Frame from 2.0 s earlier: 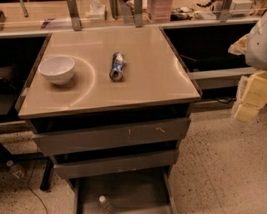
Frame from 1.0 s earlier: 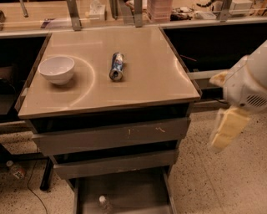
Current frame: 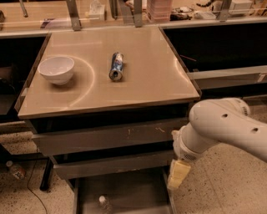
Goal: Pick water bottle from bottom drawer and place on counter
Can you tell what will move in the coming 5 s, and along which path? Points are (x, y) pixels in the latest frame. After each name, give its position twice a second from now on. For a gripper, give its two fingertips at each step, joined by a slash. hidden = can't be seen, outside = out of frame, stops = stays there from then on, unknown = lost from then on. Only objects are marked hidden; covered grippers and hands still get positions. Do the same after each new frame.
robot gripper: (173, 133)/(171, 188) (168, 139)/(165, 191) (165, 147)/(160, 196) (158, 160)/(152, 205) (154, 167)/(150, 210) (151, 170)/(147, 212) (141, 173)/(139, 212) (135, 175)/(133, 212) (133, 178)/(131, 212) (127, 179)/(126, 212) (119, 177)/(116, 212)

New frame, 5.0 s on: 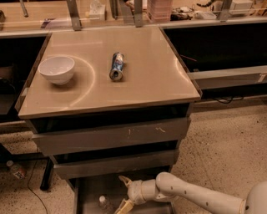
clear plastic water bottle: (106, 206) (106, 206) (106, 206) (106, 206) (106, 206) (106, 206) (106, 206) (106, 206) (106, 205) (107, 205) (111, 205)
robot gripper: (119, 177)/(116, 212) (117, 178)/(115, 212) (113, 180)/(112, 212) (110, 181)/(110, 212) (108, 180)/(108, 212) (106, 181)/(106, 212) (103, 183)/(103, 212) (100, 188)/(98, 212) (96, 195)/(94, 209) (98, 196)/(96, 208) (101, 196)/(99, 207)

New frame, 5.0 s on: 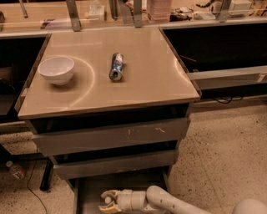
clear plastic water bottle: (111, 205) (117, 203) (122, 197) (125, 192) (127, 187) (129, 181) (132, 172) (133, 169) (134, 161) (134, 153) (135, 148)
robot gripper: (101, 196)/(99, 207) (108, 192)/(105, 203) (114, 184)/(110, 195) (117, 179)/(113, 190) (119, 174)/(115, 185) (121, 167)/(117, 178) (124, 158)/(120, 169) (124, 155)/(120, 167) (125, 147)/(120, 161) (124, 139)/(118, 154) (123, 133)/(118, 150)

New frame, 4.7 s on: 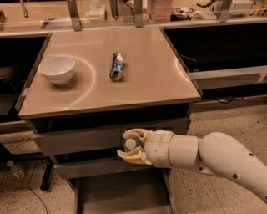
clear plastic water bottle: (134, 150) (135, 147) (137, 137) (137, 123) (140, 113) (143, 103) (147, 90) (152, 80) (162, 69) (171, 60) (172, 55)
robot gripper: (123, 135)/(118, 152) (123, 132)/(118, 149) (124, 122)/(118, 140) (125, 107)/(118, 126) (126, 96)/(119, 116) (128, 86)/(122, 105) (132, 71)/(126, 91) (137, 59)/(131, 79) (149, 47)/(143, 64) (161, 37)/(155, 52) (163, 33)/(160, 44)

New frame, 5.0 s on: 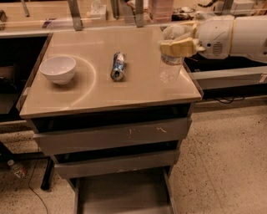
clear plastic water bottle: (172, 55) (170, 53) (169, 47) (169, 40) (173, 38) (173, 40) (173, 42) (172, 45) (167, 48) (162, 51) (160, 53)
robot gripper: (163, 33)/(160, 44) (162, 30)/(158, 42) (162, 23)/(158, 33) (163, 16)/(160, 24) (166, 15)/(162, 22) (165, 18)/(162, 25) (165, 21)/(161, 27) (163, 24)/(160, 30) (159, 27)/(156, 33) (155, 30)/(152, 35) (153, 33)/(150, 38)

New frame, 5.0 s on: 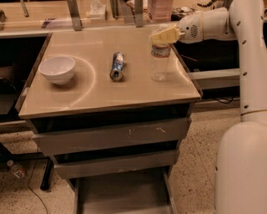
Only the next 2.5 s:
clear plastic water bottle: (160, 53) (160, 54) (160, 54) (155, 55) (140, 56) (140, 57)
robot gripper: (153, 33)/(150, 38) (152, 33)/(150, 39) (152, 33)/(150, 39) (155, 32)/(150, 41) (162, 29)/(152, 46) (170, 17)/(156, 36)

